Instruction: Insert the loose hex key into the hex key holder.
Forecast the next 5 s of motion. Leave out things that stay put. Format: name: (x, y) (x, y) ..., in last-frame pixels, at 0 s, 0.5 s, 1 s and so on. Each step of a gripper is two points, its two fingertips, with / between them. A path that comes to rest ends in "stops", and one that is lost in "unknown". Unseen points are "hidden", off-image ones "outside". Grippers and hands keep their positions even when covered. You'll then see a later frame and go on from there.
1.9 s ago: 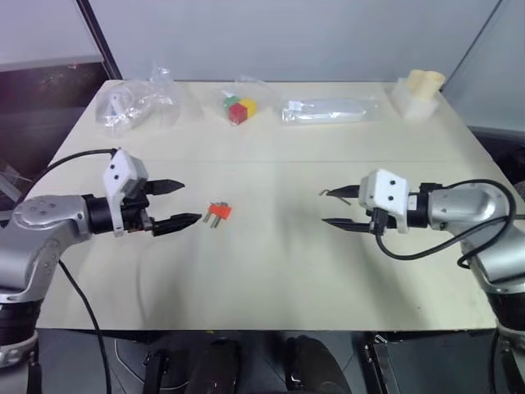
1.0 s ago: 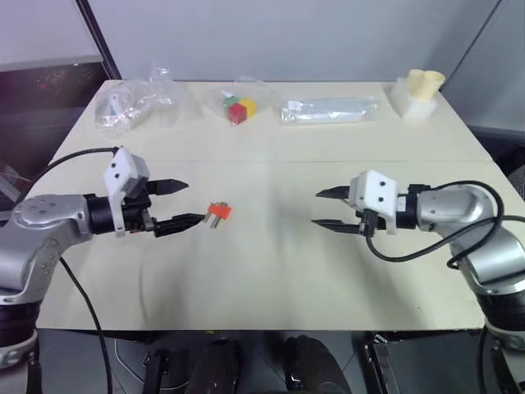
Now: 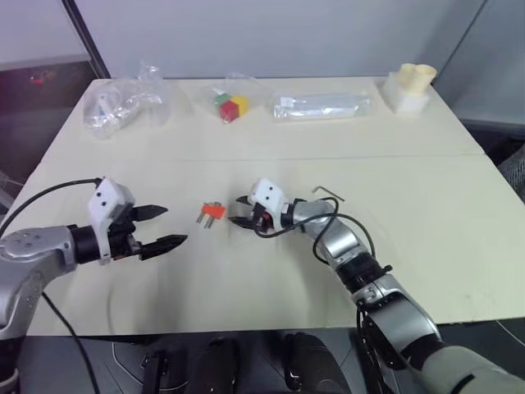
orange hex key holder with keys: (212, 213) (210, 213) (209, 213) (207, 213) (206, 212) (208, 209) (209, 207) (213, 187) (208, 180) (210, 190) (214, 189)
left gripper: (168, 210)/(188, 236) (159, 211)/(180, 236) (159, 210)/(180, 236) (158, 211)/(179, 238) (158, 213)/(179, 239) (158, 211)/(180, 237) (158, 209)/(181, 236) (177, 199)/(197, 226) (197, 175)/(216, 205) (212, 170)/(226, 200) (221, 165)/(233, 197)
right gripper: (235, 199)/(228, 218) (222, 208)/(214, 227) (221, 205)/(213, 224) (219, 205)/(211, 223) (217, 205)/(211, 221) (217, 202)/(213, 217) (217, 198)/(215, 213) (221, 179)/(223, 195) (217, 173)/(222, 186) (219, 180)/(225, 194) (224, 178)/(229, 194)

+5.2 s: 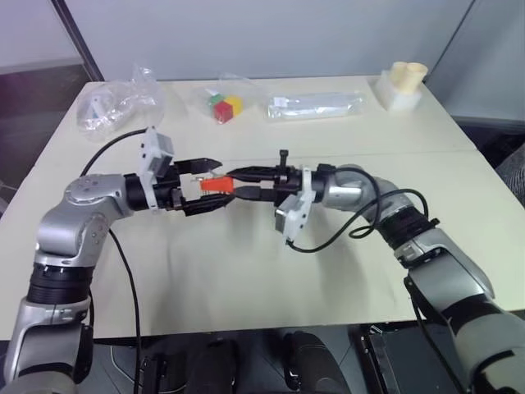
orange hex key holder with keys: (217, 185) (225, 181) (226, 180) (226, 178) (228, 177) (229, 176) (228, 173) (227, 175) (228, 177) stops
left gripper: (222, 164)/(235, 196) (221, 154)/(235, 185) (224, 160)/(236, 184) (228, 168)/(236, 181) (231, 173)/(237, 180) (232, 172)/(238, 178) (231, 170)/(236, 176) (230, 172)/(235, 179) (230, 175)/(236, 182) stops
right gripper: (226, 174)/(231, 192) (234, 169)/(236, 188) (235, 168)/(237, 187) (235, 166)/(237, 185) (236, 164)/(238, 184) (238, 163)/(240, 187) (237, 160)/(242, 203) (284, 158)/(284, 198) (327, 160)/(316, 191) (330, 168)/(316, 193) (323, 178)/(315, 197)

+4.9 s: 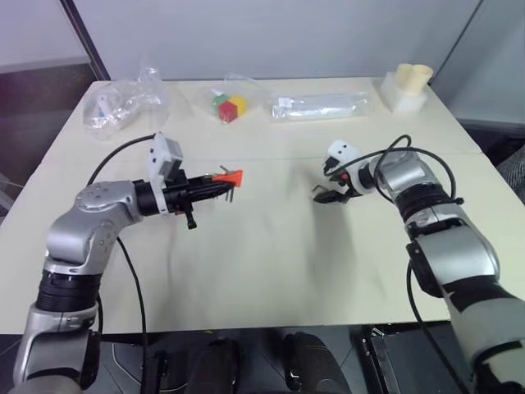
orange hex key holder with keys: (227, 180) (228, 179) (229, 176) (233, 170) (236, 165) (238, 162) (239, 160) (240, 158) (241, 156) stops
L-shaped metal hex key: (327, 192) (323, 189) (303, 165) (277, 114) (251, 117) (243, 125) (245, 126) (248, 123) (250, 117) (245, 114) (247, 113)
left gripper: (230, 178)/(235, 185) (231, 177)/(235, 184) (232, 175)/(237, 181) (236, 169)/(240, 175) (238, 164)/(243, 169) (241, 160)/(246, 165) (242, 158)/(246, 163) (243, 157)/(248, 162) (243, 154)/(248, 159) stops
right gripper: (324, 174)/(313, 199) (317, 183)/(314, 187) (301, 155)/(298, 159) (281, 100)/(277, 104) (254, 102)/(249, 106) (245, 109)/(241, 113) (246, 111)/(242, 115) (250, 108)/(245, 112) (252, 102)/(248, 106) (248, 99)/(244, 103) (249, 98)/(245, 101)

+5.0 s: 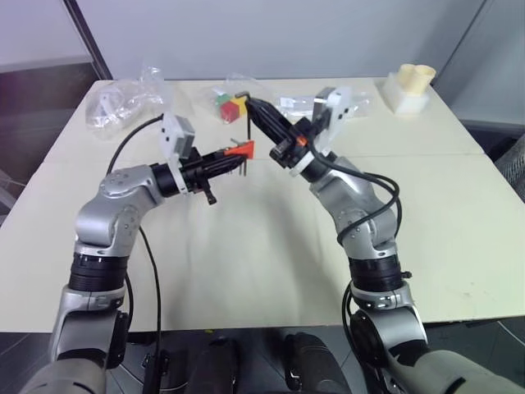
orange hex key holder with keys: (240, 153) (240, 150) (240, 149) (240, 149) (241, 149) (241, 148) (241, 149) (241, 158) (227, 208) (219, 225) (217, 225)
L-shaped metal hex key: (247, 113) (248, 112) (249, 110) (249, 111) (250, 114) (250, 118) (248, 143) (249, 158) (235, 210) (226, 225) (224, 226)
left gripper: (243, 151)/(248, 156) (243, 148)/(248, 153) (243, 147)/(248, 152) (243, 147)/(248, 152) (244, 147)/(249, 151) (244, 146)/(249, 150) (244, 145)/(249, 150) (244, 154)/(249, 159) (231, 206)/(235, 209) (225, 224)/(228, 222) (212, 222)/(214, 216)
right gripper: (249, 98)/(245, 101) (250, 97)/(245, 100) (252, 94)/(248, 98) (252, 95)/(247, 99) (252, 97)/(246, 101) (253, 97)/(244, 102) (264, 92)/(236, 110) (278, 100)/(248, 121) (281, 114)/(251, 134) (281, 119)/(251, 136) (281, 119)/(250, 137)

